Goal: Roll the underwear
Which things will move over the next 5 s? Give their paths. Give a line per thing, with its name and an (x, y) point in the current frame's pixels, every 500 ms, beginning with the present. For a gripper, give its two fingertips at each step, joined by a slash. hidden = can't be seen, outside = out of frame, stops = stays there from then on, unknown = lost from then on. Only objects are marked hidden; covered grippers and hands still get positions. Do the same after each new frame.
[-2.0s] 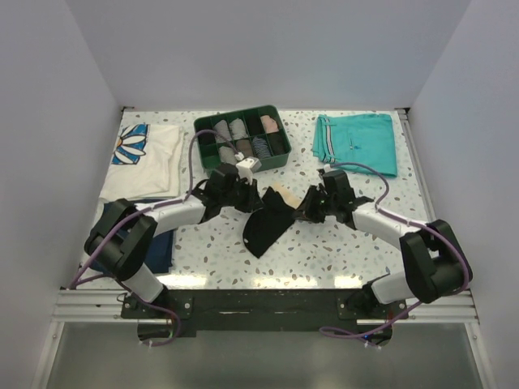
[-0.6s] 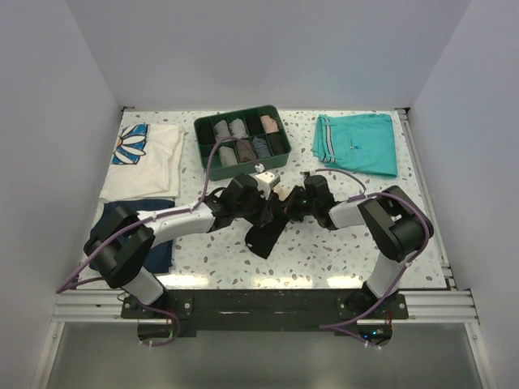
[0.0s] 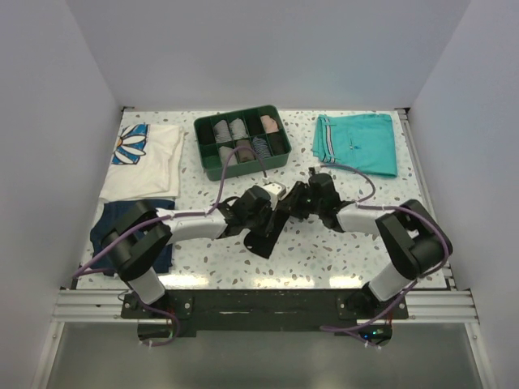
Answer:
robot's right gripper: (276, 206)/(280, 209) (282, 196)/(291, 200) (272, 197)/(281, 201) (269, 200)/(279, 204) (274, 208)/(275, 208) (283, 213)/(283, 213) (283, 206)/(294, 213) (286, 196)/(295, 200) (281, 194)/(290, 198) (277, 192)/(286, 197) (280, 192)/(290, 197)

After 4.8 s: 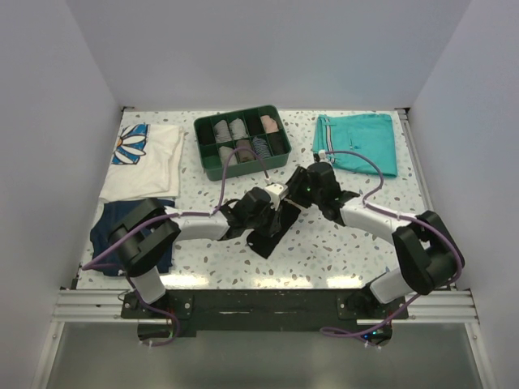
robot's left gripper: (278, 226)/(280, 228) (278, 227)/(281, 228) (278, 227)/(280, 229) (278, 228)/(280, 229) (278, 228)/(280, 229) (276, 230)/(279, 232) (276, 232)/(279, 234) (273, 235)/(278, 239) (255, 210)/(267, 214) (278, 222)/(288, 226) (279, 236)/(287, 239)
robot's right gripper: (278, 191)/(288, 196) (277, 192)/(289, 197) (280, 192)/(289, 195) (280, 190)/(290, 194) (286, 194)/(287, 194) (300, 199)/(301, 199) (310, 207)/(311, 208) (309, 208)/(310, 209) stops

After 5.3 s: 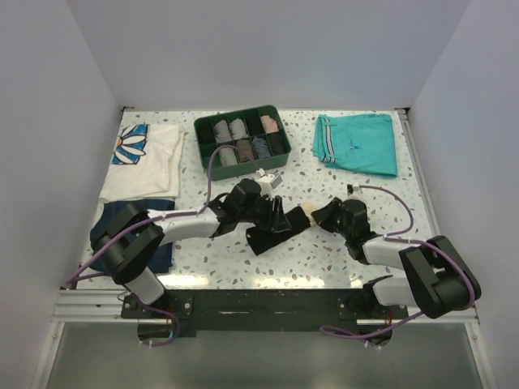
black underwear with beige waistband: (281, 229) (284, 230) (288, 233) (289, 233) (289, 233) (289, 233) (289, 233) (289, 232) (291, 233) (294, 235) (296, 237)
robot's left gripper: (283, 224)/(290, 227) (282, 234)/(288, 235) (289, 240)/(294, 242) (290, 240)/(295, 242) (290, 240)/(295, 242) (290, 240)/(295, 242) (290, 240)/(295, 242) (289, 238)/(296, 241) (278, 228)/(289, 232) (275, 229)/(284, 232) (273, 237)/(278, 239)
robot's right gripper: (313, 213)/(314, 213) (314, 215)/(314, 215) (316, 207)/(328, 213) (311, 216)/(315, 219) (309, 222)/(316, 226) (310, 220)/(316, 224) (309, 218)/(315, 222) (313, 219)/(313, 219) (318, 223)/(318, 223) (323, 241)/(323, 241) (326, 243)/(326, 243)

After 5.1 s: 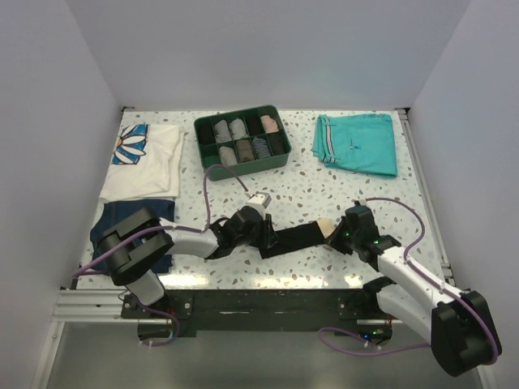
black underwear with beige waistband: (297, 237) (297, 237) (297, 237) (295, 238) (294, 239) (295, 239) (296, 238) (291, 233) (286, 228) (287, 225) (287, 222)
robot's left gripper: (273, 237)/(278, 239) (273, 238)/(277, 239) (272, 238)/(277, 239) (269, 239)/(274, 240) (269, 230)/(279, 234) (277, 248)/(286, 255) (273, 267)/(281, 273) (267, 248)/(276, 251) (255, 226)/(264, 228) (262, 209)/(271, 210) (264, 205)/(272, 206)
robot's right gripper: (326, 242)/(326, 242) (330, 225)/(331, 225) (316, 223)/(316, 223) (324, 227)/(324, 227) (319, 214)/(323, 217) (320, 215)/(336, 221) (317, 206)/(338, 213) (313, 207)/(336, 213) (305, 203)/(327, 208) (314, 214)/(338, 217) (307, 232)/(331, 232)

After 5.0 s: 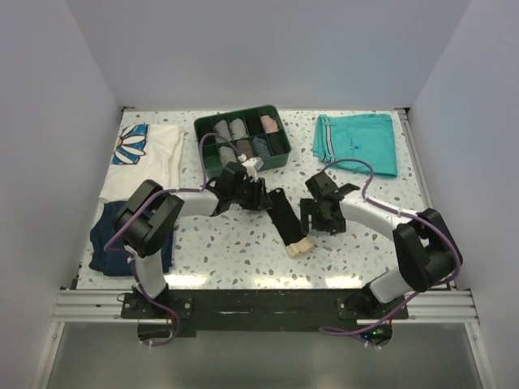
robot's left gripper: (264, 204)/(272, 205) (262, 198)/(271, 199) (251, 196)/(261, 197) (237, 219)/(252, 220) (239, 225)/(255, 226) (255, 235)/(270, 236) (267, 237)/(279, 236) (268, 240)/(276, 239) (271, 240)/(274, 239) (273, 236)/(274, 236) (273, 234)/(274, 234)
robot's right gripper: (306, 233)/(330, 233) (295, 241)/(319, 242) (305, 229)/(331, 233) (310, 241)/(334, 244) (299, 246)/(323, 246) (291, 244)/(315, 245) (291, 245)/(316, 245) (291, 245)/(316, 246) (291, 245)/(315, 246) (291, 237)/(312, 231) (275, 252)/(290, 238)

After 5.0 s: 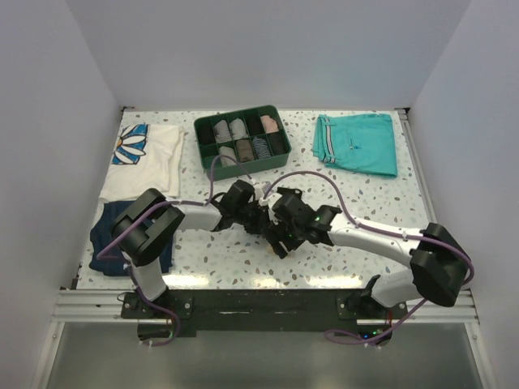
black underwear with beige waistband: (284, 222) (283, 219) (280, 219) (281, 220) (280, 220) (277, 221) (273, 223) (271, 224) stops
robot's left gripper: (274, 234)/(274, 234) (269, 231)/(270, 231) (267, 231)/(267, 231) (267, 231)/(267, 231) (265, 230)/(265, 230) (252, 224)/(254, 223) (229, 216)/(236, 216) (229, 221)/(235, 221) (231, 226)/(243, 225) (244, 232)/(259, 229) (248, 232)/(263, 225)
robot's right gripper: (275, 251)/(290, 237) (265, 257)/(277, 240) (268, 253)/(279, 237) (266, 255)/(274, 243) (264, 249)/(267, 244) (258, 247)/(261, 243) (254, 247)/(257, 244) (255, 244)/(257, 244) (258, 246)/(259, 246) stops

